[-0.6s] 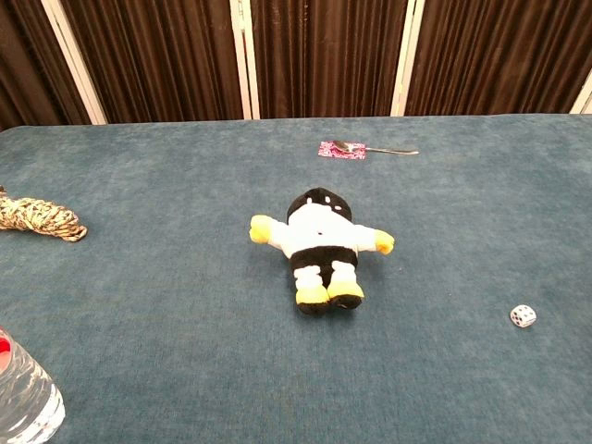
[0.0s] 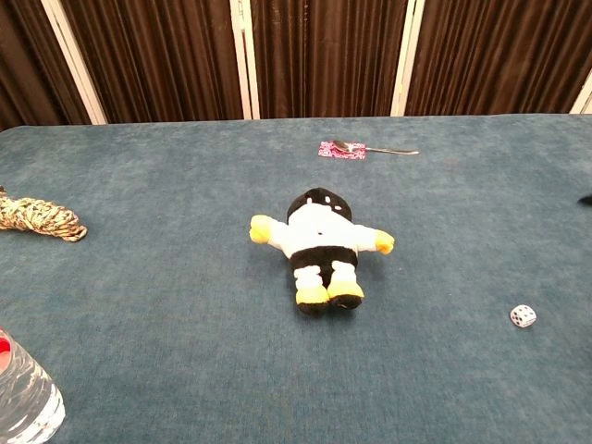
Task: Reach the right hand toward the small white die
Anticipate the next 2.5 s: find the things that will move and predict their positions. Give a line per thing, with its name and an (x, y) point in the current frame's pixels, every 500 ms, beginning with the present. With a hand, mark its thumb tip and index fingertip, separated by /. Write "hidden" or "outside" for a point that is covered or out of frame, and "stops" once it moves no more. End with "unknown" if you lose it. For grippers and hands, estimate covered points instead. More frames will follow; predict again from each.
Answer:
right hand: (590, 273)/(578, 201) (590, 356)/(517, 301) (590, 361)/(521, 305) (590, 363)/(527, 307) (590, 358)/(533, 302) (590, 342)/(546, 286)

